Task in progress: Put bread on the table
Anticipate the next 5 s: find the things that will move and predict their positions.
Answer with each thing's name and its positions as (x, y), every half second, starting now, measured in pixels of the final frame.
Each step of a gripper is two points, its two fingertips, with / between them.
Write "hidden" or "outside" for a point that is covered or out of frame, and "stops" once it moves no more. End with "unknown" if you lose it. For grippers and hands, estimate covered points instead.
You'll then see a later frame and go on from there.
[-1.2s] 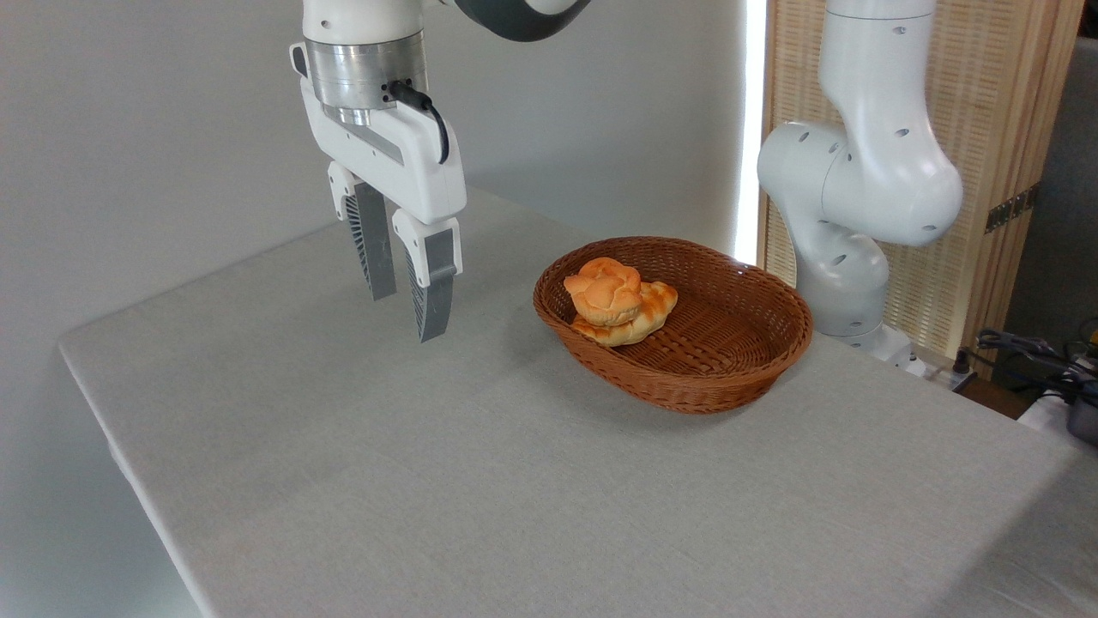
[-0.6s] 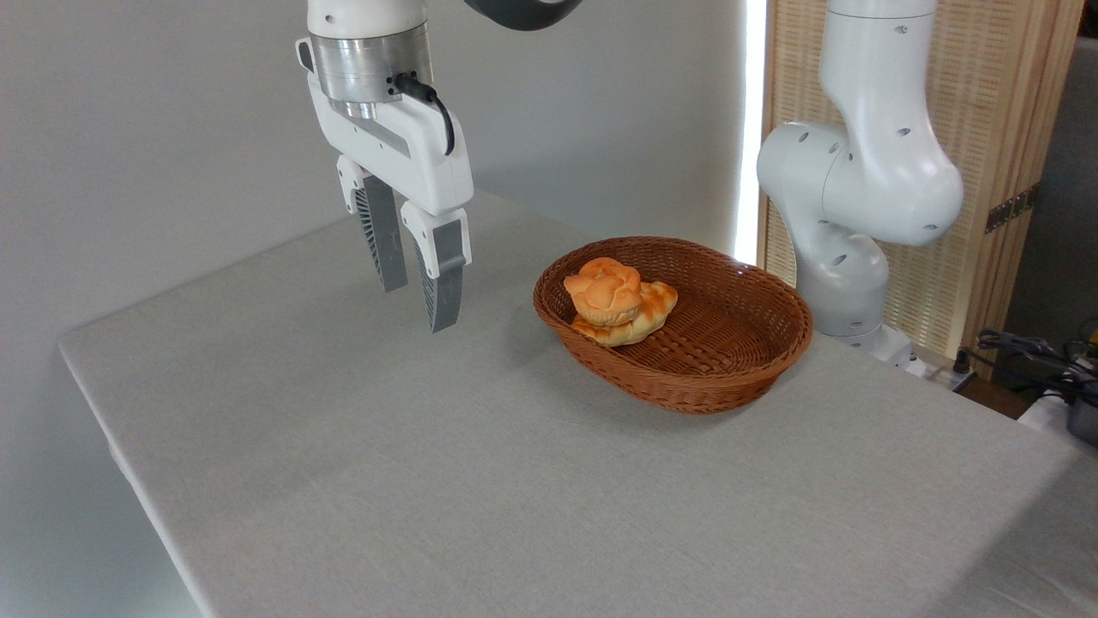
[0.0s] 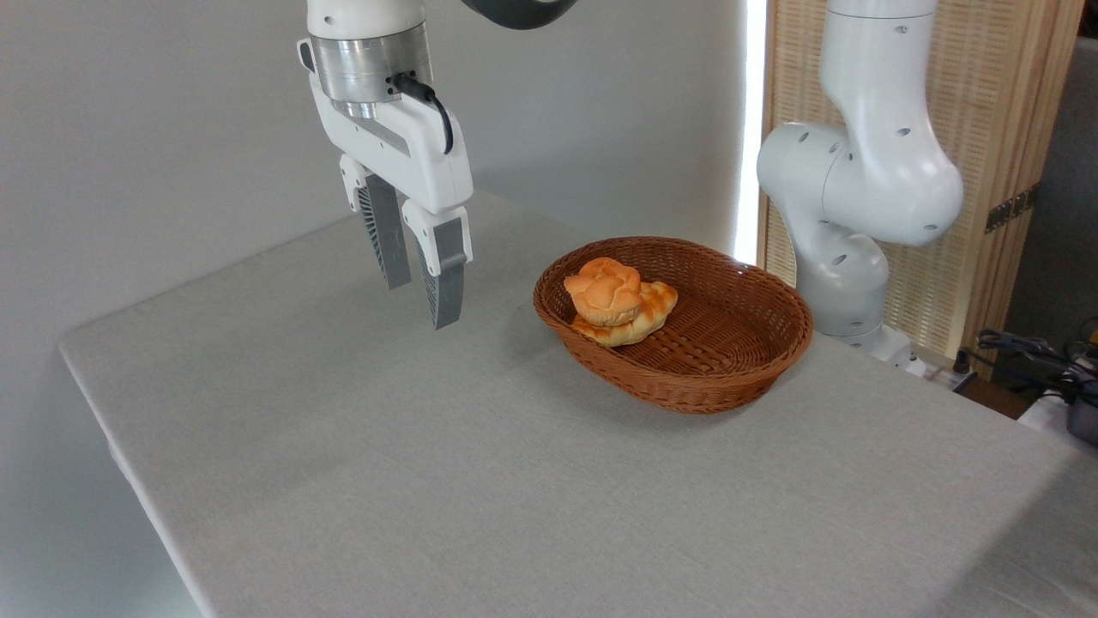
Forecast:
round orange bread roll: (604, 292) (604, 292) (604, 292) (604, 292) (604, 293) (604, 294) (599, 292) (514, 297) (438, 339) (412, 391) (412, 391)
robot gripper: (398, 285)/(446, 324) (403, 282)/(450, 321) (472, 272)/(518, 306) (545, 268)/(588, 298) (578, 282)/(616, 309) (588, 287)/(619, 313) (589, 288)/(609, 305) (502, 291)/(521, 310) (429, 314)/(452, 343) (396, 330)/(426, 372) (372, 314)/(403, 359)

